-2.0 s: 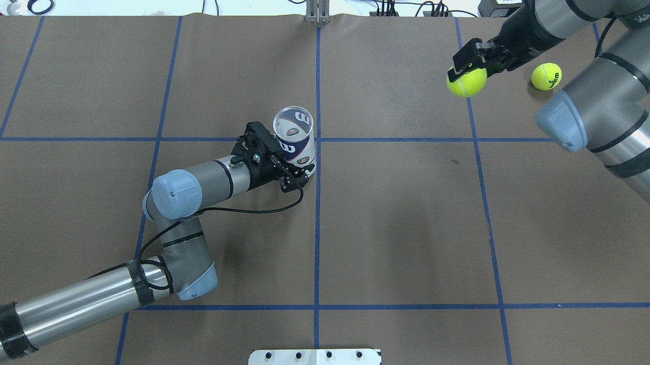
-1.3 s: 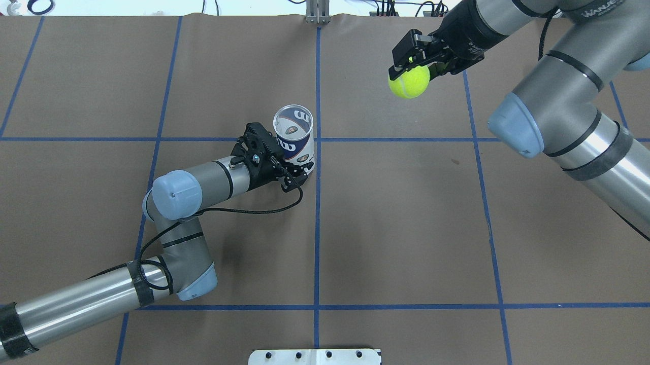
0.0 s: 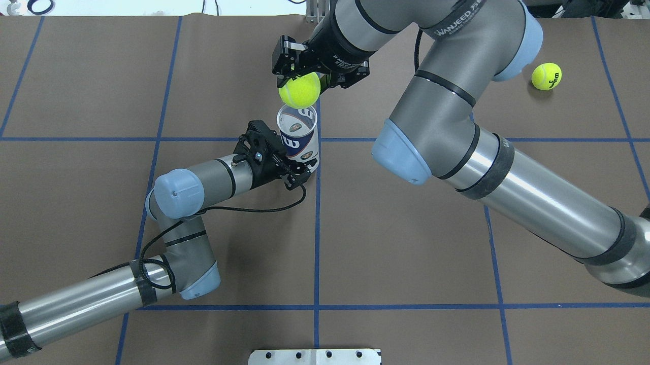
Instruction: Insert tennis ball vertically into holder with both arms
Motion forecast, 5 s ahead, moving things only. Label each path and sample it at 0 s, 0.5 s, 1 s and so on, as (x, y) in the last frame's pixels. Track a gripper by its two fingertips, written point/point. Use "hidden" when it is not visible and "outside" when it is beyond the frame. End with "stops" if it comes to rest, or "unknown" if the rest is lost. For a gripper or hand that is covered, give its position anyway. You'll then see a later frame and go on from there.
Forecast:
yellow tennis ball: (300, 88) (289, 85) (289, 89) (290, 96) (290, 99) hidden hidden hidden hidden hidden hidden
robot's right gripper: (280, 83)/(314, 89) (269, 79)/(303, 85) (272, 84)/(305, 89) (272, 93)/(305, 97) (275, 96)/(307, 100) (280, 99)/(312, 103) (276, 96)/(316, 102) (273, 95)/(318, 101) (273, 95)/(318, 101) (275, 96)/(321, 102) (343, 80)/(387, 83)

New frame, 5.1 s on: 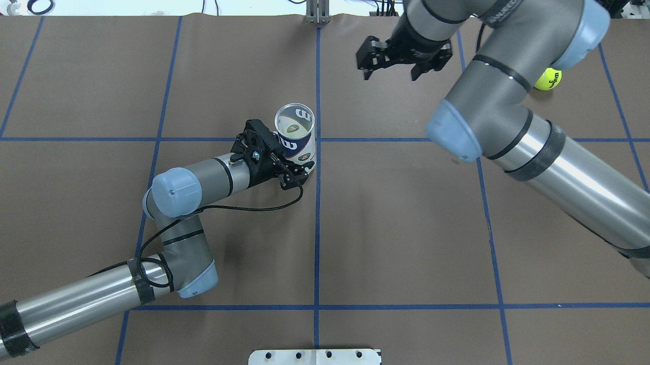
yellow Wilson tennis ball: (546, 76) hidden (546, 76) (546, 76) (546, 76) (546, 76) (546, 76) (544, 72) (521, 27) (452, 11) (390, 24)
robot's right gripper: (366, 75)/(409, 76) (479, 46)/(520, 36) (537, 52)/(572, 41) (544, 70)/(578, 60) (543, 80)/(577, 69) (538, 81)/(571, 69) (533, 82)/(566, 70) (533, 76)/(556, 67) (509, 28)/(533, 19) (435, 8)/(463, 8) (370, 23)/(401, 30)

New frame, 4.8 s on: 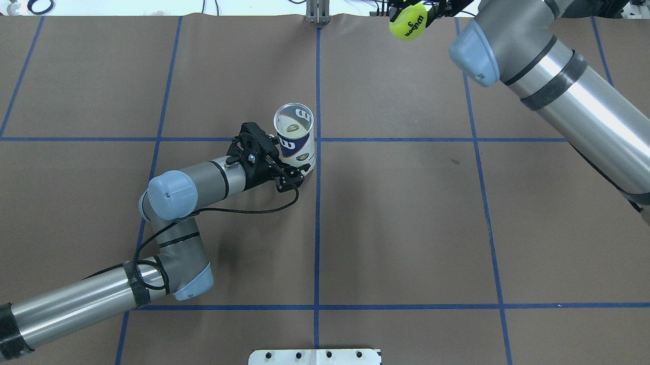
yellow Wilson tennis ball: (408, 20) (362, 31) (317, 55) (295, 89) (289, 103) (293, 120) (295, 133) stops
robot's left gripper: (285, 139)/(308, 166) (289, 140)/(311, 166) (290, 139)/(313, 166) (289, 140)/(312, 166) (288, 140)/(311, 167) (287, 140)/(310, 167) (287, 139)/(310, 166) (283, 139)/(306, 166) (251, 145)/(273, 173) (205, 117)/(228, 146) (123, 79)/(155, 98)
robot's right gripper: (392, 18)/(422, 23) (343, 27)/(375, 36) (301, 52)/(334, 59) (276, 86)/(310, 92) (272, 100)/(305, 104) (273, 104)/(308, 109) (267, 100)/(314, 107) (268, 97)/(316, 104) (276, 86)/(324, 95) (343, 61)/(390, 74) (446, 65)/(488, 72)

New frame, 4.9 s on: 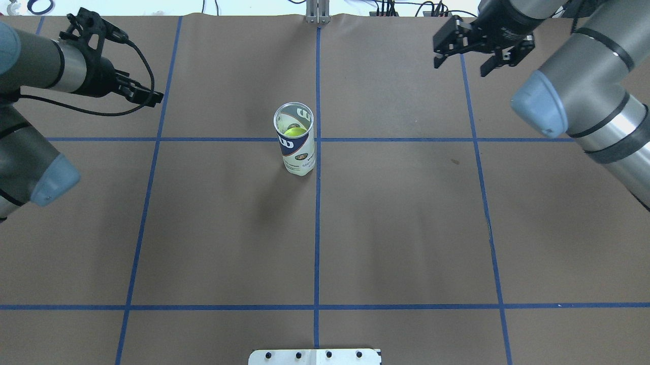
robot's left gripper: (131, 80)/(162, 99) (70, 71)/(107, 87) outside/(4, 75) outside outside outside stops
robot's right gripper: (434, 64)/(477, 72) (554, 61)/(595, 56) (635, 72)/outside outside outside outside outside outside outside outside outside

